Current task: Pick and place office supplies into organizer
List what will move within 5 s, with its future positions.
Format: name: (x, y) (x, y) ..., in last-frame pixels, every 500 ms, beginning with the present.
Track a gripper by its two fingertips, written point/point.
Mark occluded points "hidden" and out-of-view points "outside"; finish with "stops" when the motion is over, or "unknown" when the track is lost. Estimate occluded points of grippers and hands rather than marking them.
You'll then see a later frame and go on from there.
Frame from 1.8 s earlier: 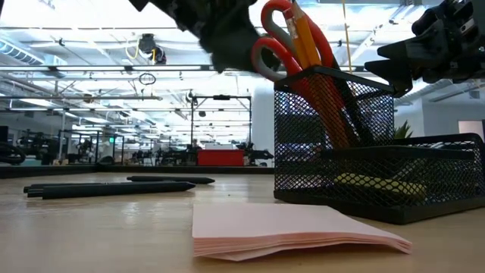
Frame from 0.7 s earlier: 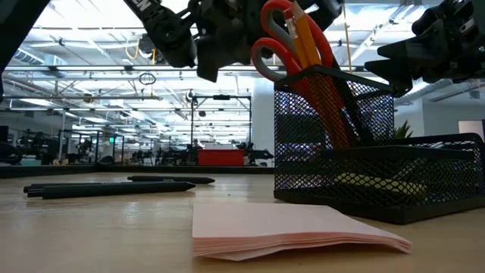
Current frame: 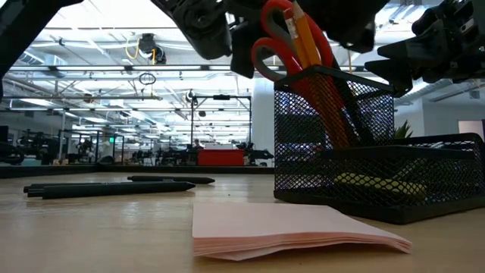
robot's left gripper: outside outside (423, 12)/outside (374, 66)/(379, 52) (254, 57)/(255, 48) (170, 116)/(163, 116) (154, 136)/(138, 136) (172, 164)/(162, 166) (196, 171)/(186, 174) (205, 181)/(194, 185) (206, 184)/(198, 186)

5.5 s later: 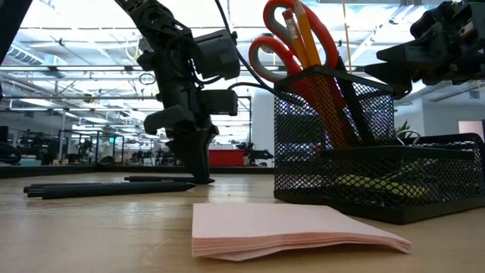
black pen: (169, 180) (194, 138) (240, 68) (282, 39) (309, 30) (329, 33) (338, 53) (345, 76) (351, 95) stops
robot's left gripper: (206, 184)/(205, 185) (224, 145)/(224, 145) (286, 13)/(285, 10) outside outside outside outside outside (374, 36)/(369, 20) (316, 83)/(322, 72) (214, 113)/(220, 109)

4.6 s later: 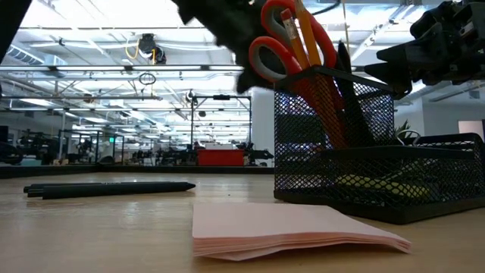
black pen: (105, 187) (105, 187) (105, 187) (105, 187) (105, 187) (102, 187) (101, 187) (104, 186) (136, 178) (237, 104) (289, 42)
black pen: (111, 190) (111, 190) (111, 190) (111, 190) (111, 190) (111, 190) (111, 190) (107, 189) (78, 187) stops
robot's left gripper: (299, 94)/(305, 84) (209, 119)/(216, 116) (180, 162)/(187, 159) (185, 162)/(191, 160) (188, 174)/(195, 173) (185, 184)/(191, 183) (182, 194)/(187, 195) (179, 205)/(181, 206) (197, 179)/(199, 179) (270, 90)/(273, 88) outside

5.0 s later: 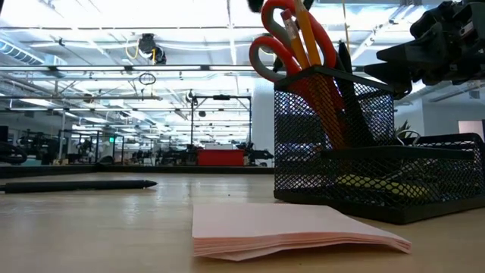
black pen: (292, 38) (327, 15) (332, 23) (331, 23) (342, 26) (333, 63) (333, 102) stops
robot's left gripper: outside outside outside outside outside outside (319, 39)/(317, 23) (208, 103)/(214, 96) (139, 138)/(144, 137) (132, 176)/(132, 178) (142, 184)/(143, 189)

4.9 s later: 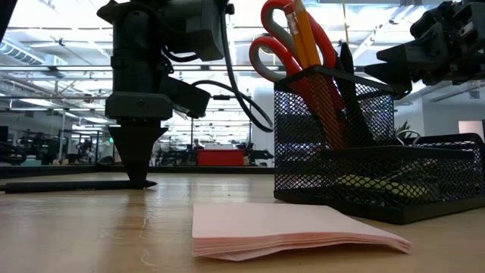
black pen: (75, 186) (75, 186) (116, 184) (192, 182) (186, 194) (186, 194) (186, 194) (184, 195) (184, 195) (205, 191) (225, 186)
robot's left gripper: (142, 184)/(142, 189) (146, 186)/(147, 188) (173, 182)/(174, 183) (243, 129)/(244, 129) (222, 133)/(224, 132) (187, 138)/(174, 142) (199, 144)/(177, 147) (193, 178)/(166, 182) (179, 189)/(148, 192) (185, 196)/(166, 198) (192, 194)/(187, 195)

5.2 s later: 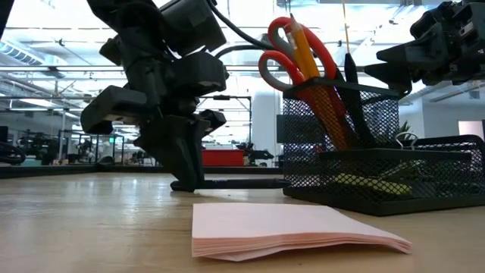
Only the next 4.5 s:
black pen: (356, 106) (356, 106) (356, 106) (359, 106) (363, 106) stops
black pen: (231, 184) (228, 156) (225, 128) (241, 94) (269, 57) (286, 23) (286, 6) hidden hidden hidden
robot's left gripper: (189, 196)/(185, 197) (179, 188)/(172, 189) (188, 140)/(181, 140) (206, 121)/(201, 119) (246, 94)/(244, 91) (282, 33)/(281, 31) outside outside outside outside
robot's right gripper: (376, 61)/(365, 72) (376, 61)/(365, 72) (376, 62)/(365, 72) (376, 61)/(365, 72) (376, 61)/(365, 72) (376, 61)/(365, 72) (376, 61)/(365, 72) (376, 61)/(365, 72) (376, 61)/(365, 72) (375, 37)/(364, 53)

